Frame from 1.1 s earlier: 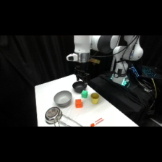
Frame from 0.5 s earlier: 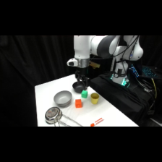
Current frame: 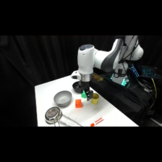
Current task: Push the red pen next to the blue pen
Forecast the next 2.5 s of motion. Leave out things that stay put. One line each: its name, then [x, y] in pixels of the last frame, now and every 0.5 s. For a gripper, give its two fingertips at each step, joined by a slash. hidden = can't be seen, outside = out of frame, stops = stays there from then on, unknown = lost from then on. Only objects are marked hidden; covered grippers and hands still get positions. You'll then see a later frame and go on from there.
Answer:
black robot gripper: [82, 92]/[88, 100] [86, 102]/[93, 110] [87, 109]/[94, 118] outside outside outside

